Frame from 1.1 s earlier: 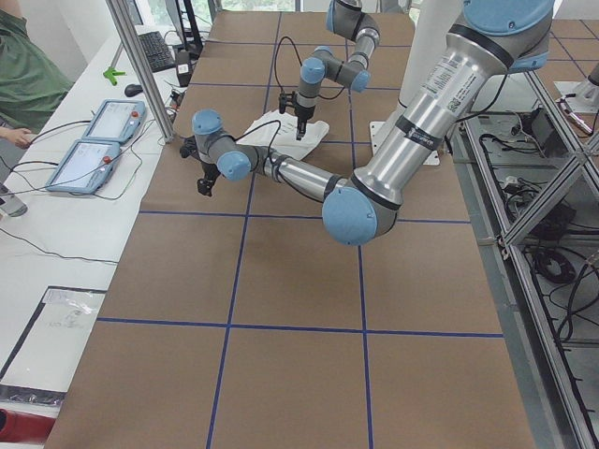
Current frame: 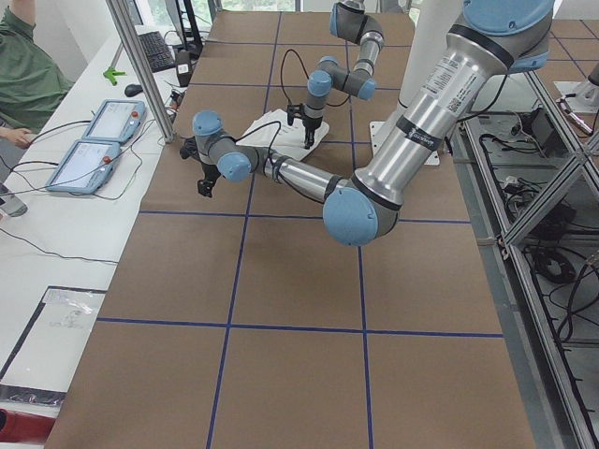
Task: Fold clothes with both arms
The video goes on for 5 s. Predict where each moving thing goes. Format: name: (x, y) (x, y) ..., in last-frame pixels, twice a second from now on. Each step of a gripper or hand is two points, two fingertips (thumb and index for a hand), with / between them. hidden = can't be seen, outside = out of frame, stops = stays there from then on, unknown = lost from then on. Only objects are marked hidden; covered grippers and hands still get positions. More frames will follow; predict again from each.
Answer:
white cloth: (285, 134) (285, 134) (282, 133) (275, 130) (268, 127) stops
robot's left gripper: (210, 196)/(225, 179) (210, 197)/(226, 180) (210, 197)/(226, 180) (210, 197)/(226, 180) (210, 195)/(226, 179) (210, 194)/(226, 177) (208, 194)/(224, 177) (184, 218)/(205, 201) (169, 272)/(195, 250) (196, 323)/(219, 294) (214, 335)/(233, 303)
robot's right gripper: (307, 149)/(306, 143) (300, 139)/(300, 139) (275, 119)/(275, 119) (268, 106)/(268, 106) (261, 103)/(261, 103) (250, 106)/(250, 99) (244, 91)/(242, 78) (248, 56)/(244, 45) (276, 24)/(270, 16) (307, 12)/(304, 5) (312, 11)/(310, 4)

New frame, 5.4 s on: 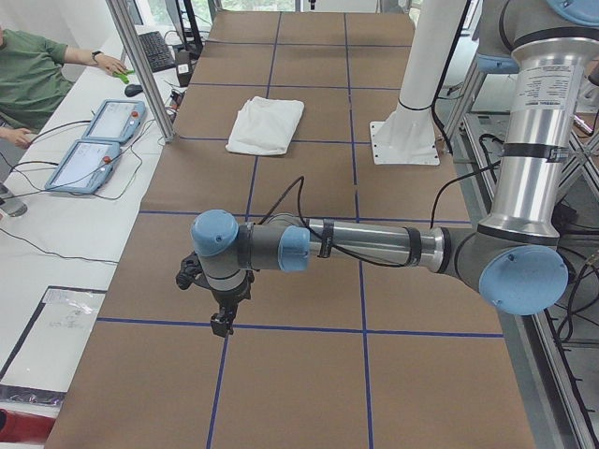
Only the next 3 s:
hand on the left: (32, 132)/(33, 142) (32, 132)/(33, 142) (32, 132)/(33, 142) (32, 132)/(33, 142) (36, 130)/(37, 140) (59, 121)/(63, 129) (82, 113)/(88, 118)
robot's left gripper: (229, 332)/(246, 300) (233, 322)/(249, 291) (240, 324)/(256, 293) (245, 329)/(260, 297) (261, 331)/(272, 297) stops

